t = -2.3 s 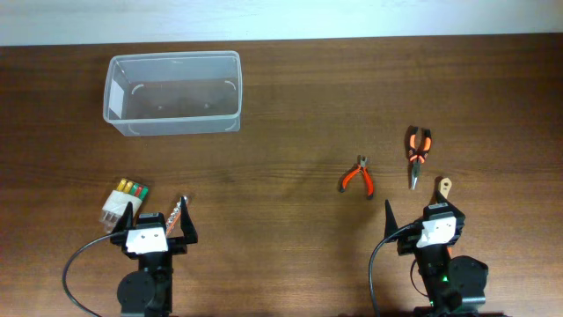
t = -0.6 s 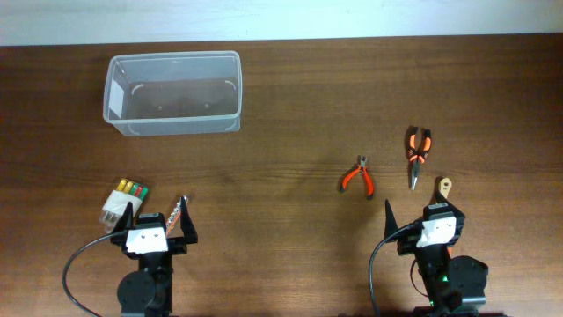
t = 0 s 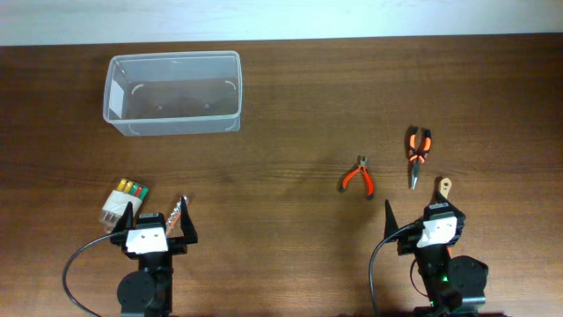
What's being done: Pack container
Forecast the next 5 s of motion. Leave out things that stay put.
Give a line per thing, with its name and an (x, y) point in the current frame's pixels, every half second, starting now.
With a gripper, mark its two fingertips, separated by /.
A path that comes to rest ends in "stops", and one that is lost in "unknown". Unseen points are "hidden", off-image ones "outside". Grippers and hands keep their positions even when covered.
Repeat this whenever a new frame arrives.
robot's left gripper: (132, 203)/(181, 198) (124, 199)/(178, 196) (125, 136)/(178, 134) (134, 58)/(183, 58) (146, 80)/(182, 78) (101, 89)/(111, 86) (87, 86)/(87, 86) (101, 103)/(101, 103) (103, 86)/(103, 86) (122, 78)/(122, 78) (98, 94)/(98, 94)
robot's right gripper: (388, 202)/(434, 193) (390, 194)/(434, 187) (385, 171)/(429, 168) (359, 170)/(398, 165) (329, 179)/(358, 165) (339, 177)/(358, 167) (341, 182)/(360, 173) (343, 188)/(362, 178) stops

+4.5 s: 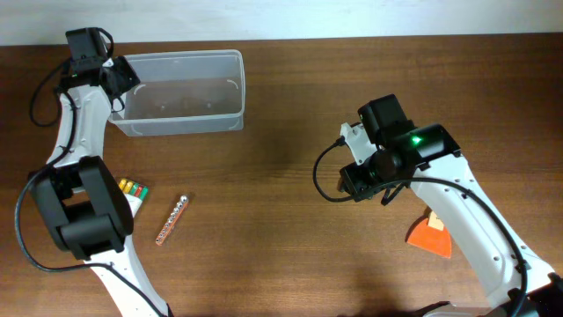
clear plastic container: (177, 92) (164, 94) (160, 94) (160, 94) (165, 96) (191, 107) (215, 116) (224, 119) stops
robot's left gripper: (122, 78)/(122, 78) (98, 94)/(98, 94) (102, 87)/(102, 87) (193, 93)/(193, 93) (217, 107)/(217, 107) (255, 126)/(255, 126) (287, 139)/(287, 139) (262, 107)/(262, 107) (144, 43)/(144, 43) (59, 65)/(59, 65) (59, 64)/(59, 64)
robot's right gripper: (346, 188)/(365, 178) (346, 189)/(365, 179) (346, 189)/(365, 179) (347, 189)/(365, 179) (348, 191)/(366, 182) (348, 191)/(366, 182) (348, 191)/(366, 182) (362, 179)/(382, 171) (359, 104)/(367, 101) (288, 105)/(288, 105) (271, 130)/(271, 130)

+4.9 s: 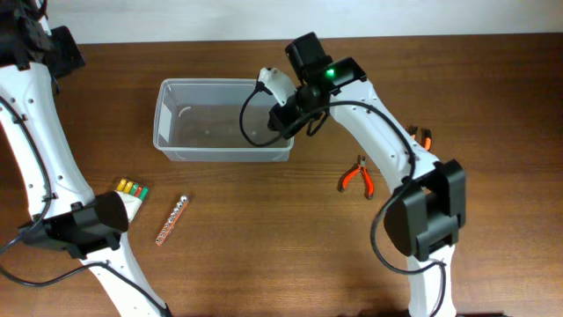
clear plastic container: (224, 119) (228, 120) (237, 122) (256, 125) (271, 130) (274, 133) stops
robot's left gripper: (59, 65)/(59, 65) (59, 64)/(59, 64) (59, 64)/(59, 64) (58, 60)/(58, 60) (57, 58)/(57, 58) (57, 58)/(57, 58) (78, 60)/(83, 59) (99, 69)/(110, 68) (148, 114)/(161, 115) (110, 160)/(163, 153) (106, 165)/(154, 154)
robot's right gripper: (270, 127)/(270, 127) (285, 131)/(285, 131) (298, 132)/(298, 132) (326, 133)/(326, 133) (336, 150)/(336, 150) (334, 158)/(334, 158) (312, 93)/(341, 81) (419, 52)/(478, 49) (411, 155)/(465, 153) (384, 180)/(428, 179) (365, 176)/(402, 170)

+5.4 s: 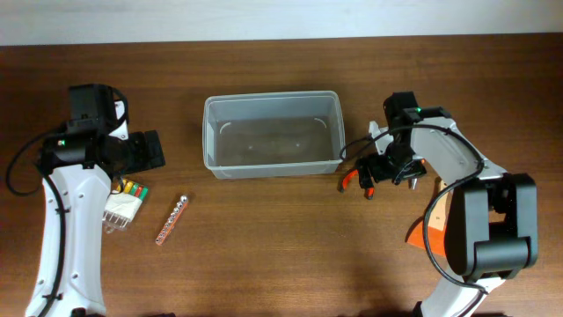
small red-handled cutters: (358, 177) (358, 177) (367, 175) (369, 174) (373, 155) (376, 132) (318, 126) (283, 153) stops
robot's right gripper: (363, 186)/(398, 178) (362, 186)/(397, 177) (375, 182)/(387, 178) (379, 181)/(383, 180) (381, 181)/(381, 181) (391, 131)/(391, 130) (299, 125)/(300, 124) (295, 150)/(295, 150) (288, 167)/(305, 140) (363, 82)/(410, 66) (437, 111)/(485, 117)

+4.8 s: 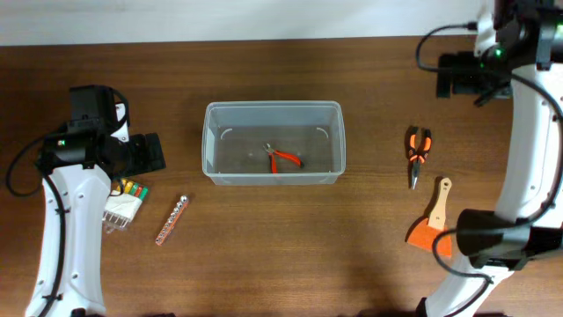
orange and black needle-nose pliers: (418, 155) (418, 155) (418, 155) (418, 155) (418, 155) (415, 156) (412, 158) (411, 161) (407, 155) (380, 118) (335, 131)
robot's right gripper: (439, 92)/(492, 94) (405, 133)/(447, 135) (384, 151)/(421, 150) (380, 150)/(414, 148) (380, 152)/(414, 150) (388, 154)/(410, 152) (395, 155)/(403, 154) (398, 155)/(400, 155) (402, 152)/(402, 152) (335, 108)/(335, 108) (285, 140)/(286, 135)

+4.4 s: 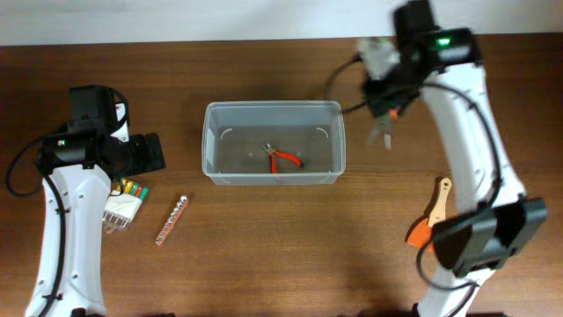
orange and black needle-nose pliers: (389, 115) (344, 128) (298, 141) (262, 151) stops
robot's right gripper: (364, 102)/(364, 102) (285, 138)/(286, 134) (284, 144)/(285, 138) (286, 146)/(289, 136) (380, 93)/(426, 70) (454, 148)/(509, 158) (443, 177)/(487, 195) (433, 181)/(471, 197) (427, 191)/(465, 206) (434, 196)/(460, 206) (440, 200)/(450, 204)

